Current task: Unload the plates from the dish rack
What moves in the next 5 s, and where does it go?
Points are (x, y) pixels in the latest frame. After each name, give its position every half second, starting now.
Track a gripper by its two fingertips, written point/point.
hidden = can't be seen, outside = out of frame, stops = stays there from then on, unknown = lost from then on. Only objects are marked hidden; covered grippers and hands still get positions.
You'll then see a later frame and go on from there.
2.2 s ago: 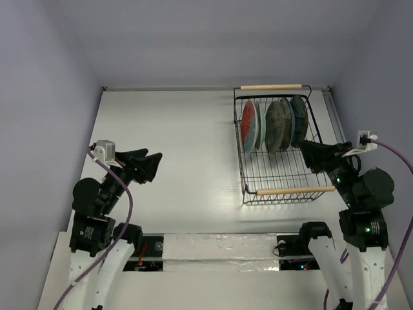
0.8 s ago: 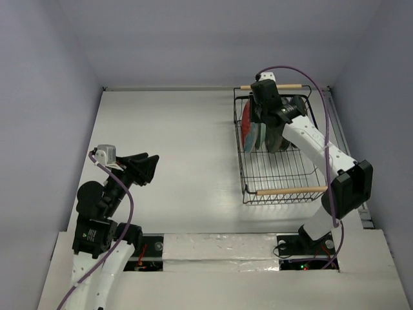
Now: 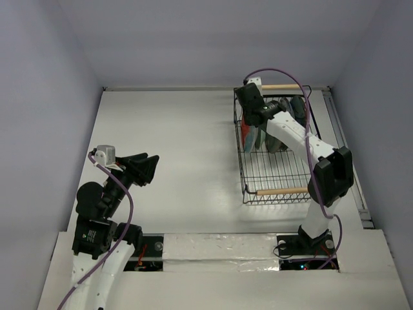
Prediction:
red and teal plate: (249, 126) (248, 127) (257, 103) (207, 130) (167, 151) (169, 150) (172, 153) stops
light green flower plate: (259, 125) (259, 125) (259, 125) (259, 125) (259, 125) (259, 125) (259, 125) (259, 125) (259, 125) (259, 125) (263, 116)
right gripper: (244, 119)/(255, 119) (246, 121)/(250, 121) (261, 107)/(265, 107) (215, 126)/(218, 128) (179, 142)/(182, 145) (182, 146)/(186, 149) (184, 143)/(192, 148) (198, 131)/(210, 137) (227, 128)/(241, 131) (250, 126)/(260, 126) (260, 117)/(264, 117)

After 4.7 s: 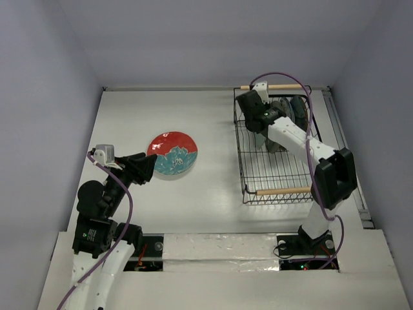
light green flower plate: (259, 125) (265, 110) (237, 92) (172, 144) (168, 143) (168, 147) (171, 150) stops
right gripper: (256, 125)/(259, 125) (263, 112)/(267, 112) (255, 96)/(257, 100) (187, 139)/(190, 143) (183, 139)/(186, 143) (182, 144)/(185, 147) (180, 150)/(189, 154) (196, 135)/(203, 144) (242, 122)/(253, 128) (266, 123)/(280, 124) (268, 123)/(276, 123)

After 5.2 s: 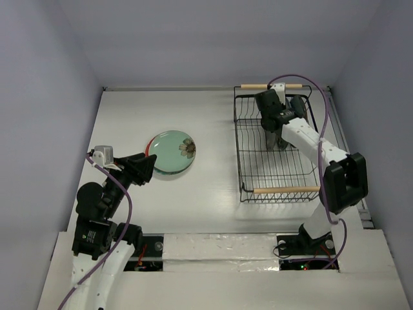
grey reindeer plate: (272, 125) (279, 118) (224, 104) (170, 135) (165, 142) (166, 147) (170, 151) stops
right gripper: (269, 122)/(273, 122) (276, 116)/(280, 116) (237, 106)/(240, 109) (184, 134)/(187, 137) (178, 141)/(182, 144) (176, 146)/(183, 149) (175, 152)/(188, 154) (188, 148)/(198, 150) (233, 126)/(238, 132) (276, 119)/(291, 121) (275, 121)/(287, 121)

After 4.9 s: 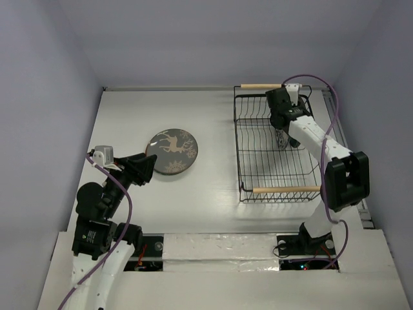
blue and white floral plate: (284, 123) (284, 121) (277, 108) (220, 106) (174, 141) (166, 144) (169, 148) (173, 149) stops
right gripper: (274, 121)/(288, 122) (279, 119)/(286, 119) (280, 115)/(284, 116) (232, 112)/(236, 115) (185, 140)/(188, 143) (178, 144)/(182, 147) (178, 148)/(187, 150) (180, 150)/(195, 151) (190, 145)/(200, 147) (203, 131)/(208, 140) (276, 120)/(299, 123)

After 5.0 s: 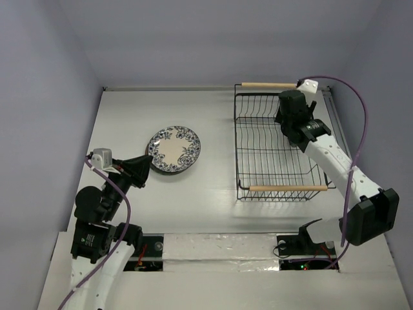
dark teal plate: (297, 121) (297, 121) (297, 120) (300, 119) (296, 99) (207, 108) (173, 140) (171, 140) (172, 143) stops
right gripper: (276, 120)/(299, 123) (287, 121)/(303, 123) (294, 119)/(298, 119) (297, 117)/(301, 117) (300, 119)/(304, 120) (223, 116)/(226, 119) (188, 145)/(192, 147) (184, 144)/(189, 147) (180, 147)/(194, 150) (182, 149)/(197, 151) (188, 150)/(198, 149)

